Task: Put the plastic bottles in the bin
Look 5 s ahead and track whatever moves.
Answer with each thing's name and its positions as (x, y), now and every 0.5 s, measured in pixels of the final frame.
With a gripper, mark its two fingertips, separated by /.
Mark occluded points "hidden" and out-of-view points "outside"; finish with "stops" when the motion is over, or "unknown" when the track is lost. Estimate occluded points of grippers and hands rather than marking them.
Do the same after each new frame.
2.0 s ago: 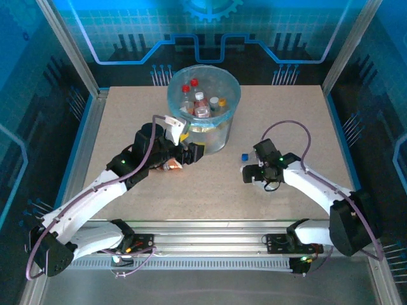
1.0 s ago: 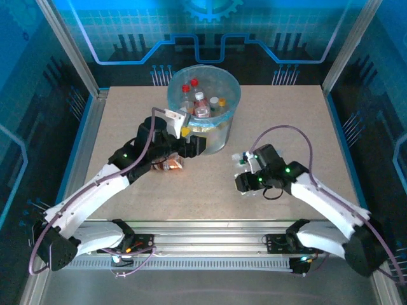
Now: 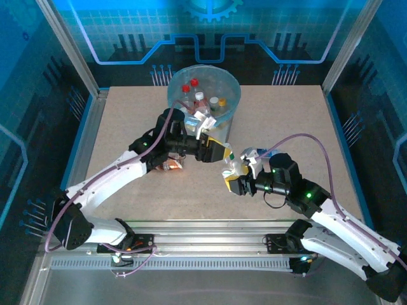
clear bottle with white cap and green label: (235, 166) (223, 130) (210, 93) (206, 78) (212, 92) stops
robot's left gripper: (224, 147)/(230, 152) (227, 147)/(230, 150) (189, 82)/(196, 84) (194, 60)/(202, 61) (194, 68)/(209, 69) (195, 71)/(209, 73) (198, 85)/(211, 87) (187, 70)/(202, 71) (186, 91)/(202, 99) (192, 99)/(206, 110) (191, 100)/(206, 113)
robot's right gripper: (227, 179)/(234, 171) (226, 178)/(237, 166) (242, 144)/(266, 133) (254, 142)/(280, 133) (265, 147)/(290, 141) (266, 148)/(291, 144) (265, 151)/(290, 148) (250, 154)/(272, 136) (261, 155)/(275, 137) (263, 159)/(275, 143) (263, 157)/(271, 147)

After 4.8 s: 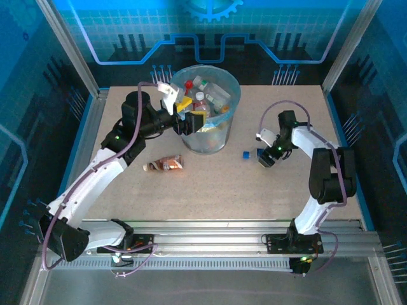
clear bottle with blue cap: (263, 154) (263, 154) (264, 154) (264, 147) (259, 142) (248, 148) (243, 149) (227, 125) (208, 95) (199, 86) (200, 107)
robot's left gripper: (192, 101)/(206, 113) (191, 100)/(206, 113) (190, 100)/(205, 113) (190, 99)/(205, 109) (218, 110)/(230, 118) (234, 130)/(241, 135) (234, 130)/(238, 133) (229, 126)/(233, 128) (191, 82)/(197, 83) (181, 74)/(189, 72) (183, 76)/(192, 74)
robot's right gripper: (263, 161)/(273, 149) (263, 157)/(270, 149) (261, 161)/(269, 152) (261, 158)/(269, 151) (255, 150)/(264, 143) (237, 160)/(243, 150) (235, 158)/(241, 149) (231, 161)/(244, 143) (242, 152)/(261, 133) (247, 152)/(268, 134) (248, 152)/(269, 135)

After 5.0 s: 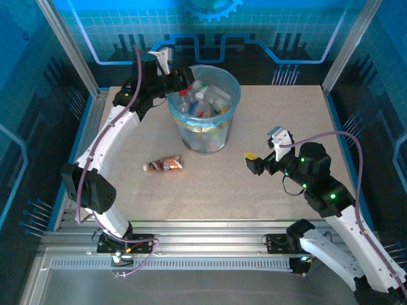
brown coffee bottle: (165, 164) (165, 164) (165, 164) (165, 164) (164, 165) (163, 165) (173, 171) (181, 161) (214, 141) (231, 135) (236, 136)
robot's left gripper: (183, 76)/(192, 74) (182, 77)/(191, 74) (151, 103)/(163, 103) (120, 139)/(137, 136) (105, 148)/(125, 142) (108, 146)/(128, 140) (111, 145)/(130, 139) (140, 123)/(157, 120) (187, 109)/(200, 114) (204, 106)/(214, 111) (218, 111)/(226, 114)
robot's right gripper: (248, 152)/(269, 135) (243, 156)/(263, 138) (206, 177)/(215, 149) (172, 175)/(174, 150) (165, 175)/(166, 153) (169, 177)/(170, 161) (180, 183)/(182, 171) (189, 173)/(194, 159) (215, 152)/(223, 139) (231, 149)/(240, 138) (234, 153)/(244, 142)

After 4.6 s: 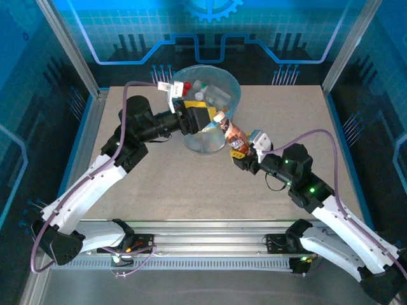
brown coffee bottle: (233, 135) (236, 137) (239, 139) (242, 141) (243, 142) (243, 141) (228, 113) (205, 86) (200, 107) stops
robot's left gripper: (205, 105)/(215, 109) (221, 114)/(229, 118) (219, 115)/(229, 120) (223, 117)/(232, 121) (230, 123)/(234, 124) (231, 123)/(235, 124) (208, 94)/(213, 95) (193, 74)/(203, 74) (177, 76)/(198, 76) (134, 114)/(160, 114) (126, 150)/(150, 149)
robot's right gripper: (232, 150)/(242, 138) (234, 154)/(243, 143) (234, 154)/(244, 144) (238, 154)/(247, 143) (238, 155)/(247, 144) (239, 155)/(248, 144) (242, 153)/(263, 136) (247, 154)/(270, 138) (247, 154)/(270, 139) (247, 149)/(270, 137) (258, 154)/(281, 149)

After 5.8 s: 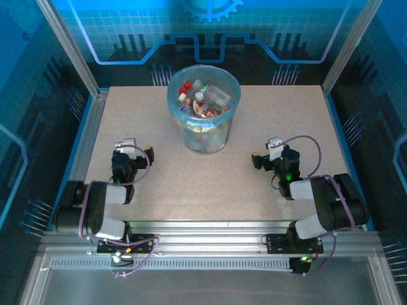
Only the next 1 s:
robot's left gripper: (126, 148)/(147, 147) (134, 138)/(154, 139) (134, 141)/(154, 141)
robot's right gripper: (256, 152)/(276, 146) (261, 142)/(282, 138) (262, 143)/(283, 139)

